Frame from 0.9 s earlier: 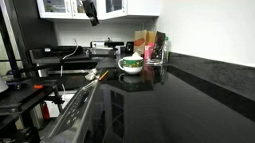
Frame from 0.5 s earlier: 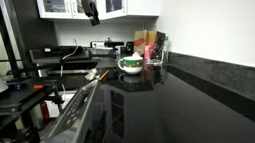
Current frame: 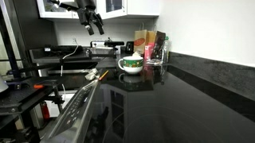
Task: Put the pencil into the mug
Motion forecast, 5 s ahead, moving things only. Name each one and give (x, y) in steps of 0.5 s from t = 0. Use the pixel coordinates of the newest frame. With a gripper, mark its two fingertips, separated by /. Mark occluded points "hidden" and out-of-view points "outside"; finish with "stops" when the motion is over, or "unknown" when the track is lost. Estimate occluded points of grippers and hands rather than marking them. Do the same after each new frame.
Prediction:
gripper: (93, 34)/(102, 34) (86, 49)/(101, 49) (83, 63)/(100, 63) (93, 68)/(109, 67) (99, 67)/(113, 64) (95, 76)/(112, 72) (99, 72)/(115, 69) (97, 72)/(113, 69) (93, 74)/(109, 72) (94, 77)/(106, 76) (98, 78)/(103, 78)

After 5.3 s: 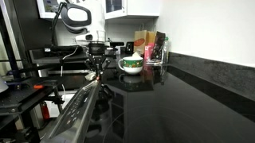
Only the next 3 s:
yellow pencil: (99, 75) (103, 68) (113, 54) (123, 46) (130, 42) (132, 47) (133, 53)
gripper: (98, 78)/(100, 78) (103, 71)/(105, 71) (112, 56)/(114, 56) (124, 44)/(126, 43) (134, 32)/(136, 31) (129, 47)/(131, 47) (130, 51)/(134, 50)

